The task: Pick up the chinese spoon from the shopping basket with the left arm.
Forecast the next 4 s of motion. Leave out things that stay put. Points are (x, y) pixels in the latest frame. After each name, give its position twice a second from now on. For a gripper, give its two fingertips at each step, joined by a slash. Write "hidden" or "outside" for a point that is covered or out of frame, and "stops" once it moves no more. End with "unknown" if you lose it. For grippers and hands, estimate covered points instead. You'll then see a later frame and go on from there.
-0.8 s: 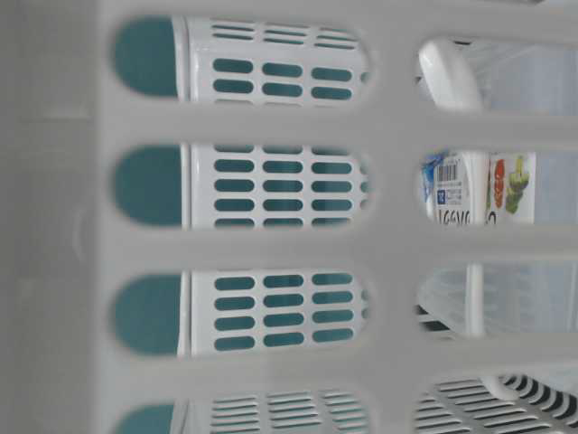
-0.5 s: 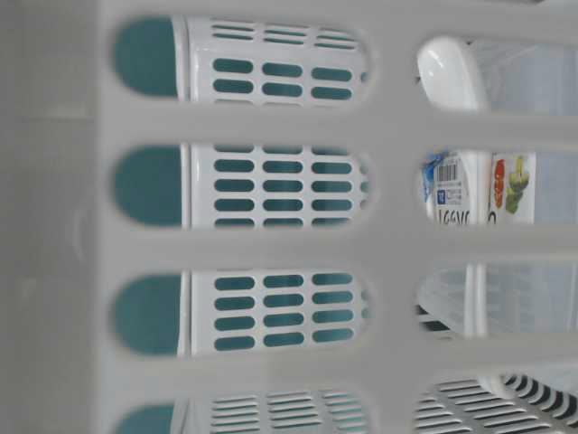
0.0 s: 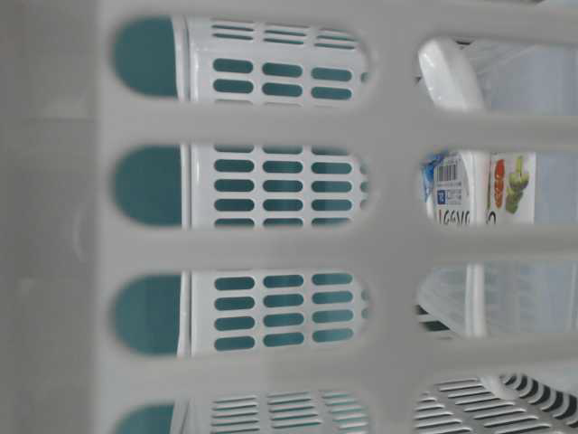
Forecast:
white Chinese spoon: (472, 198) (471, 199) (472, 198) (476, 198) (484, 197) (257, 187) (133, 192) stops
black robot gripper: outside (258, 248)/(87, 240) (389, 224)/(287, 246) (527, 211)/(506, 246) (511, 195)/(508, 208) (280, 187)/(275, 201) (159, 185)/(156, 198) stops

